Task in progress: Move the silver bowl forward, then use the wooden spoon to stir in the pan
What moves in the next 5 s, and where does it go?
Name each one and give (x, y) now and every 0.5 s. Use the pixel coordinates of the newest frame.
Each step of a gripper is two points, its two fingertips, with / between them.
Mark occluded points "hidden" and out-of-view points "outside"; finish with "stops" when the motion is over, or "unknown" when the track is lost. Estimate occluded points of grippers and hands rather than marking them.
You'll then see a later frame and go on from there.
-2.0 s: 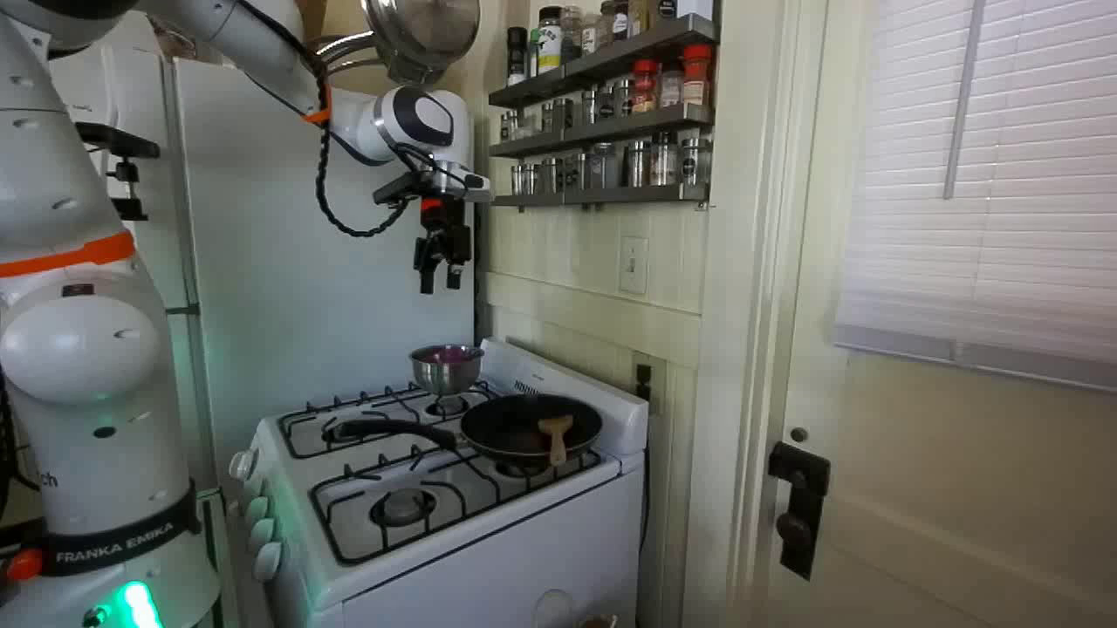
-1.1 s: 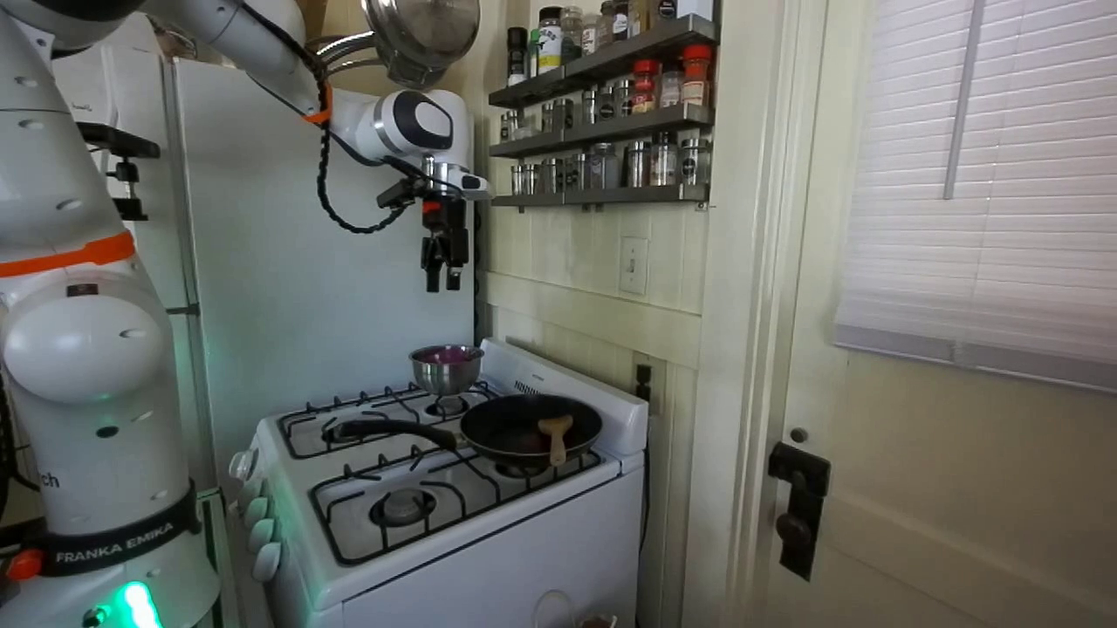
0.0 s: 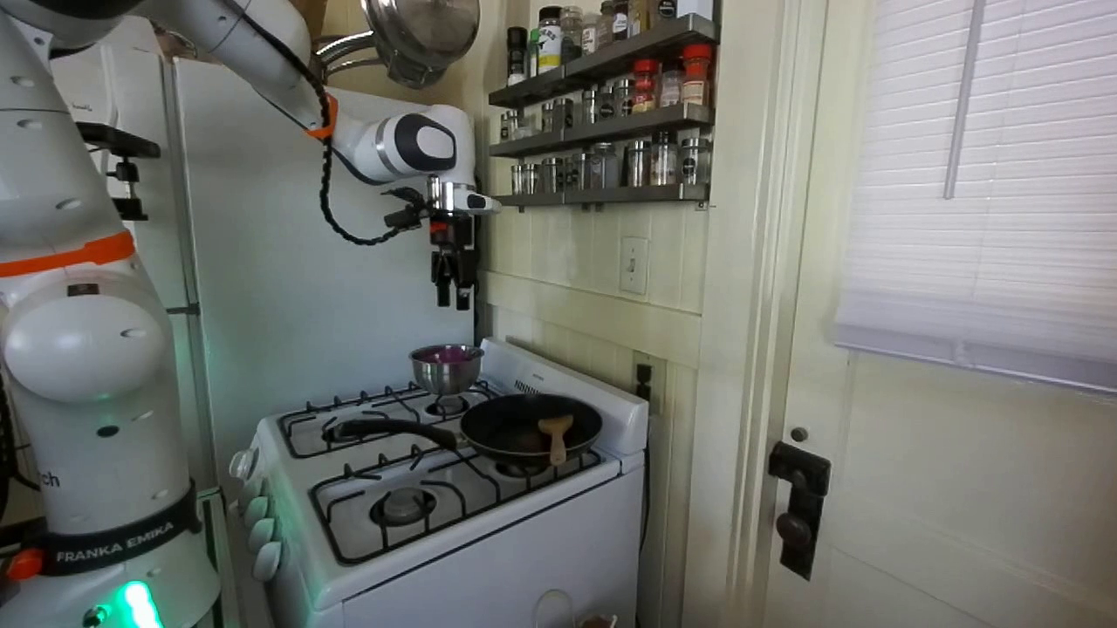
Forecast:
gripper: (464, 310)/(446, 307) (446, 352)/(422, 347) (456, 369)/(431, 364) (467, 359)/(443, 356) (488, 351)/(471, 349) (469, 364)/(454, 360) (471, 364)/(456, 359) (464, 378)/(446, 371) (463, 377)/(452, 373) (462, 375)/(460, 375) (449, 376)/(447, 375)

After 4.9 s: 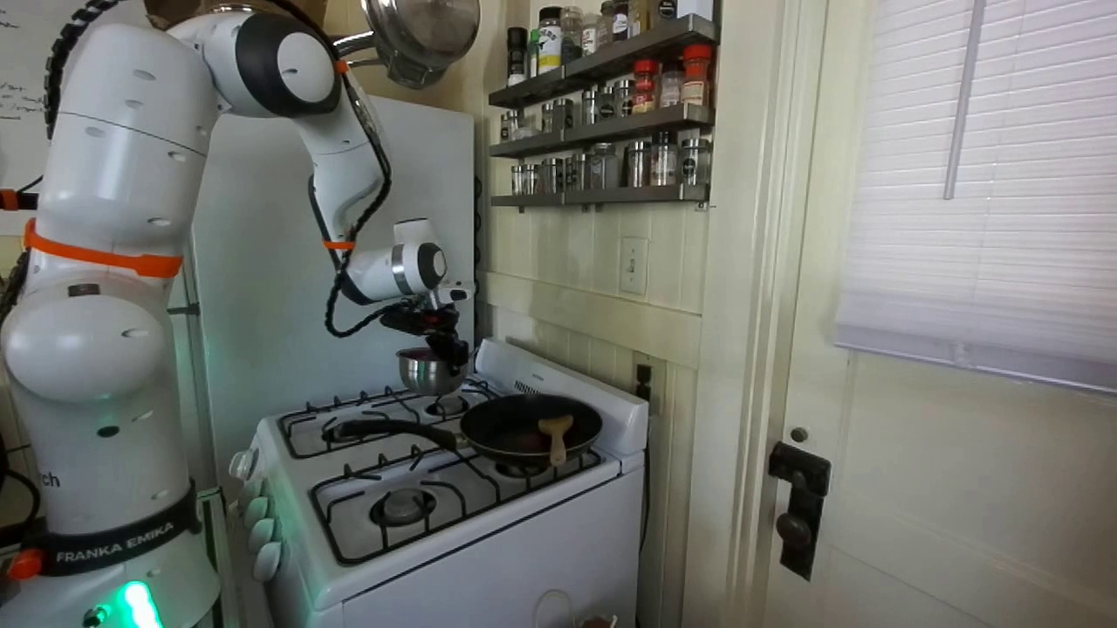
silver bowl: (435, 370) (428, 359) (422, 355) (414, 356) (398, 345) (384, 334) (381, 333) (379, 339) (373, 345) (355, 347) (340, 352)
gripper: (458, 376)/(456, 375) (442, 365)/(440, 365) (457, 354)/(454, 354) (451, 357)/(448, 357) (417, 347)/(415, 347) (420, 331)/(417, 331) (414, 329)/(412, 329) (410, 340)/(408, 340) (406, 347)/(404, 346) (384, 355)/(382, 355) (373, 356)/(371, 355)

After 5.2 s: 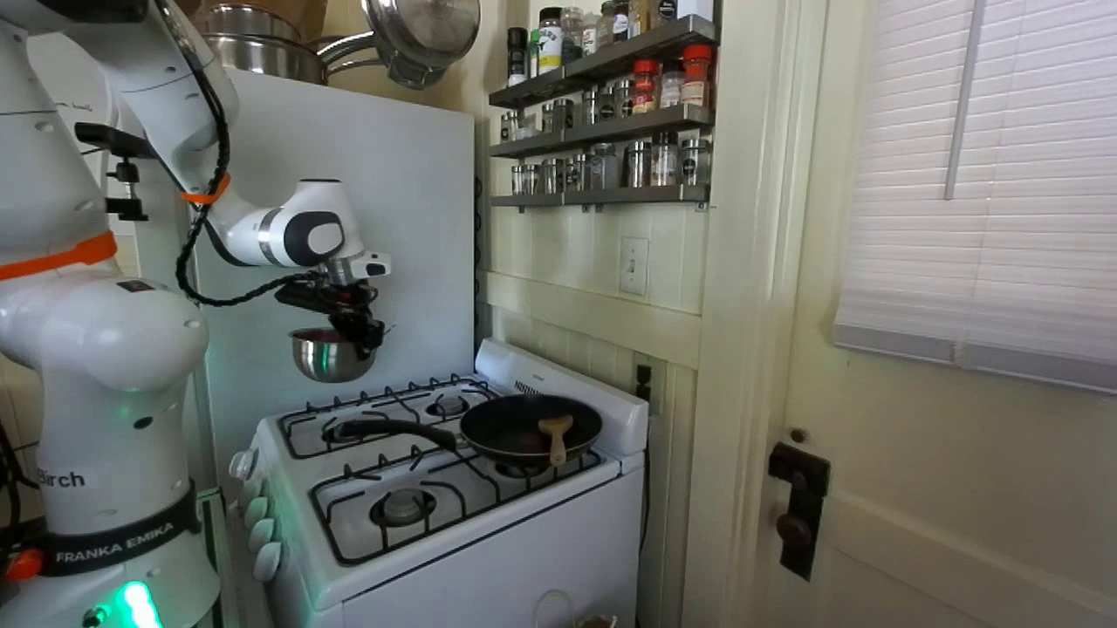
silver bowl: (335, 354) (317, 363) (323, 376) (335, 385) stops
gripper: (368, 359)/(365, 359) (353, 368)/(350, 367) (367, 376)/(364, 376) (375, 381)/(372, 381) (374, 386)/(371, 386) (381, 389)/(362, 388) (384, 386)/(349, 383) (380, 384)/(345, 380) (375, 384)/(344, 381) (368, 390)/(343, 386) (357, 402)/(349, 400)

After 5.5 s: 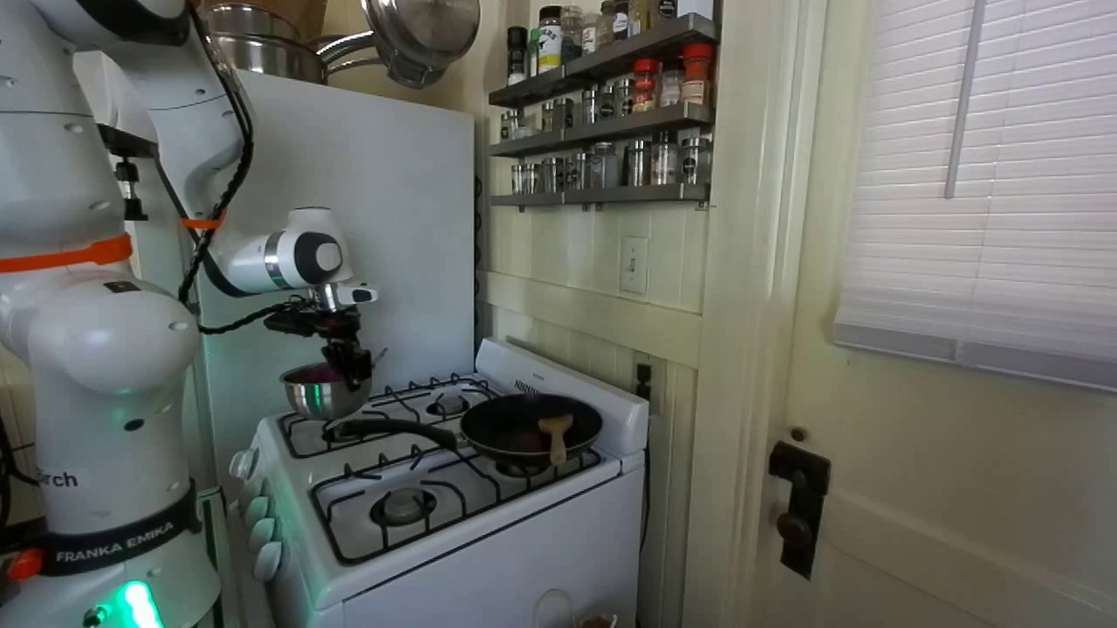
gripper: (357, 393)/(355, 392) (359, 383)/(357, 382) (371, 388)/(368, 387) (372, 390)/(370, 390) (366, 392)/(364, 391) (366, 391)/(357, 390) (375, 381)/(349, 376) (394, 351)/(363, 348) (436, 318)/(409, 322) (470, 328)/(441, 328) (481, 329)/(451, 329)

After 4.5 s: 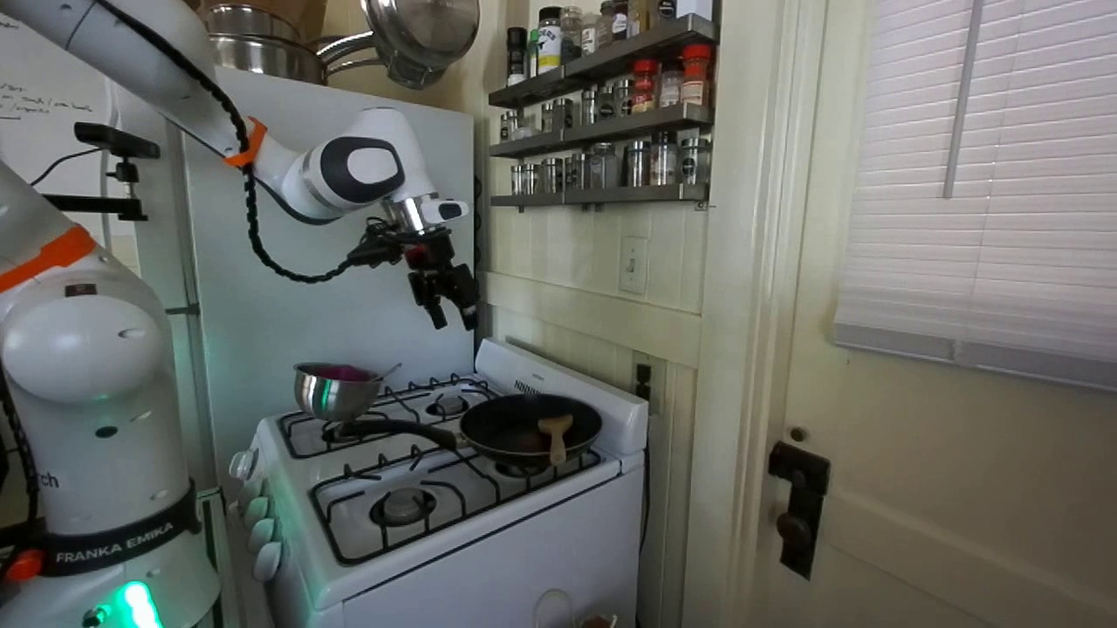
gripper: (473, 328)/(444, 328) (481, 329)/(451, 329) (481, 329)/(451, 329) (518, 315)/(478, 320) (565, 325)/(515, 330) (568, 355)/(517, 358) (572, 365)/(520, 368) (565, 413)/(511, 415) (571, 426)/(517, 429) (582, 416)/(531, 423) (583, 422)/(534, 429)

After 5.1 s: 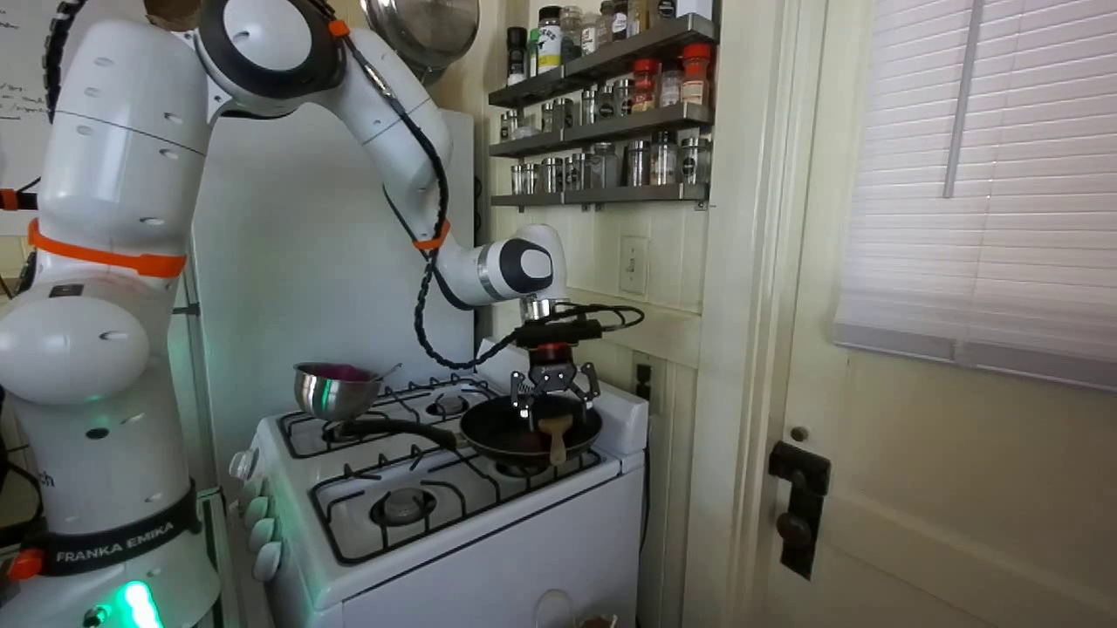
wooden spoon: (557, 438) (557, 438) (557, 438) (559, 435) (562, 425) (561, 397) (558, 381) (554, 381) (547, 376) (538, 371) (548, 382)
gripper: (584, 424)/(535, 431) (586, 430)/(538, 437) (578, 438)/(539, 444) (563, 446)/(551, 448) (572, 437)/(561, 440) (583, 401)/(572, 406) (572, 382)/(562, 388) (570, 384)/(560, 390) (561, 375)/(551, 380) (556, 372)/(547, 376) (563, 383)/(555, 387)

